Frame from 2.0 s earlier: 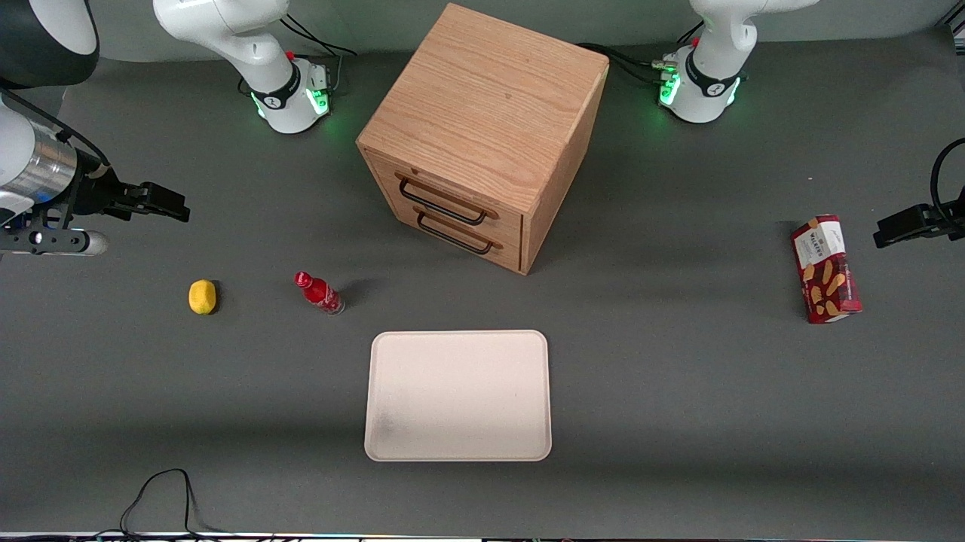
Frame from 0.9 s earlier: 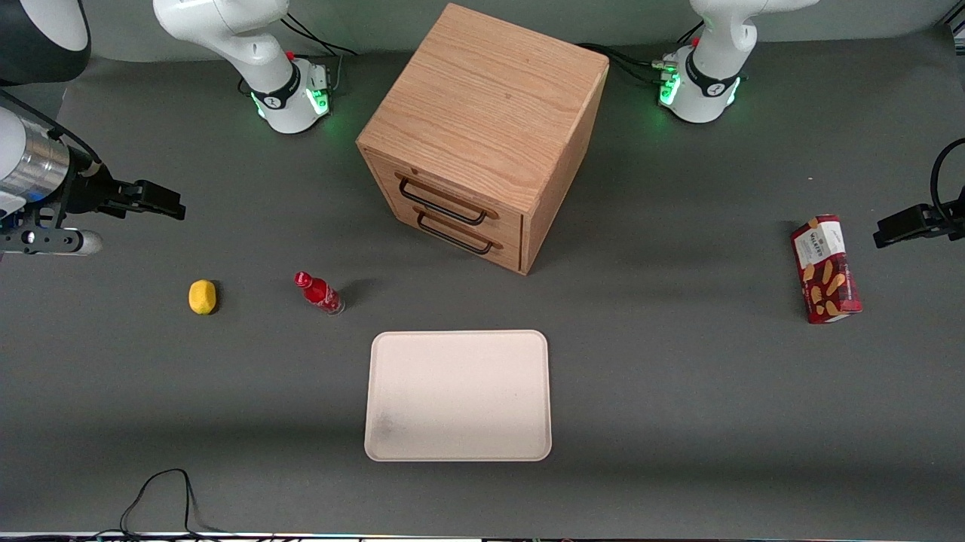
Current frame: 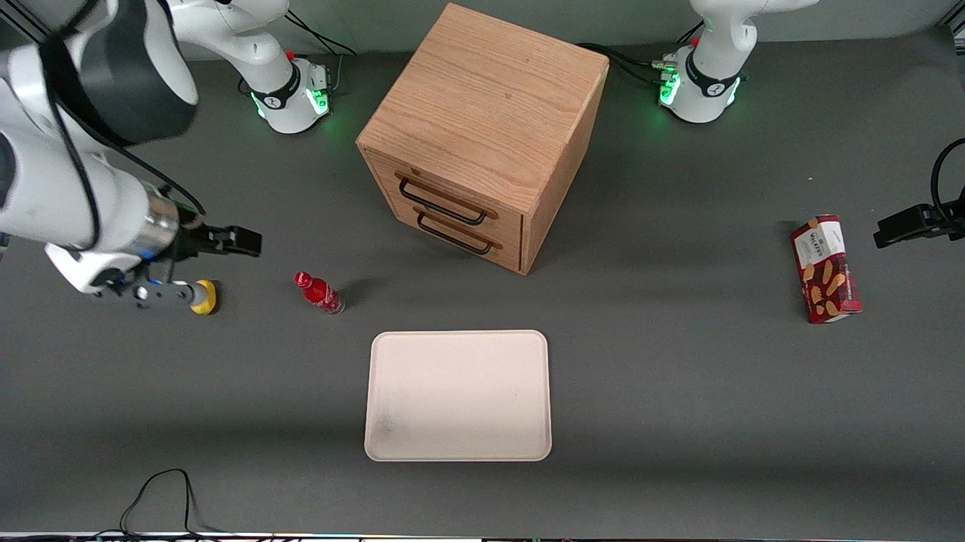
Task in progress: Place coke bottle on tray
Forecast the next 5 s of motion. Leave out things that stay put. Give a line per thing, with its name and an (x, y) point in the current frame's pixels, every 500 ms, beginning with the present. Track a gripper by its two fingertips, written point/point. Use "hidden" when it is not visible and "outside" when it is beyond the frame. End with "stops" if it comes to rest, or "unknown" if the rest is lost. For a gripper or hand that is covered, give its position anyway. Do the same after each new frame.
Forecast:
red coke bottle: (320, 294) (320, 294) (320, 294) (320, 294) (320, 294) (320, 294) (320, 294) (320, 294) (320, 294) (321, 295) (301, 286)
gripper: (201, 251)/(257, 251) (256, 300)/(309, 305) (259, 296)/(311, 300) (241, 267)/(295, 261) (233, 243)/(286, 236) (259, 269)/(307, 263) (276, 282)/(321, 276) (284, 289)/(327, 283) (288, 289)/(329, 284) (304, 289)/(317, 287) (302, 287)/(316, 285)

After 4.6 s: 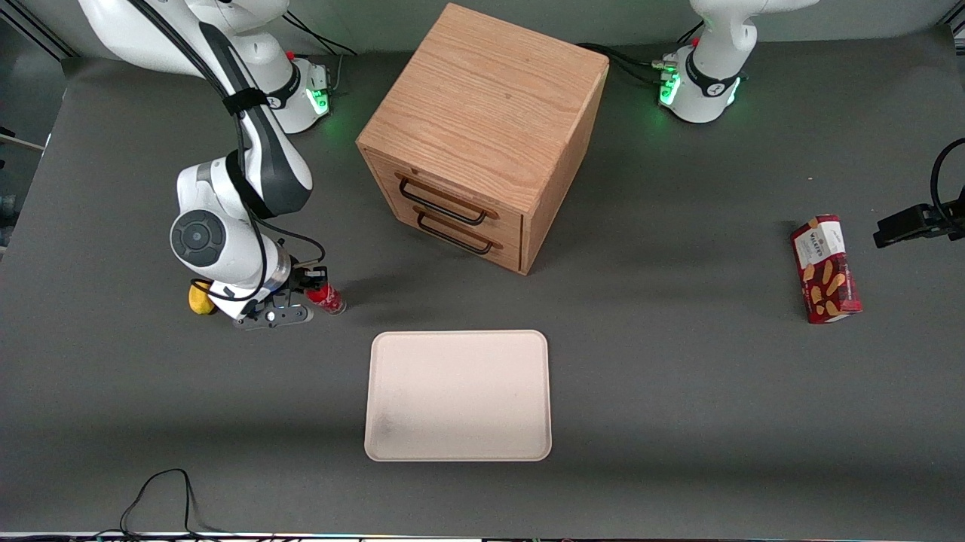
red coke bottle: (321, 295) (295, 284) (269, 273) (246, 276) (254, 304) (309, 369) (357, 406) (367, 411) (375, 414) (379, 418) (379, 422)
gripper: (304, 289)/(317, 287) (297, 283)/(311, 281) (240, 265)/(257, 263) (190, 248)/(208, 247) (214, 296)/(232, 296) (284, 364)/(300, 367) (336, 397)/(350, 402) (352, 404)/(365, 409) (357, 404)/(371, 409) (351, 405)/(377, 414) (341, 401)/(382, 416)

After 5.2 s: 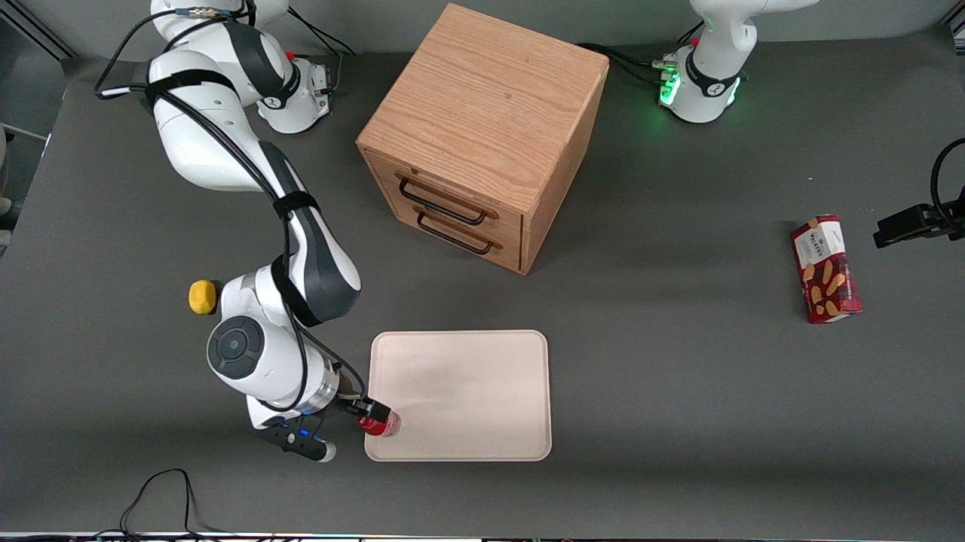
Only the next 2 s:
gripper: (341, 401)/(382, 416) (341, 401)/(382, 416) (314, 364)/(360, 378) (205, 295)/(255, 301) (155, 230)/(207, 226)

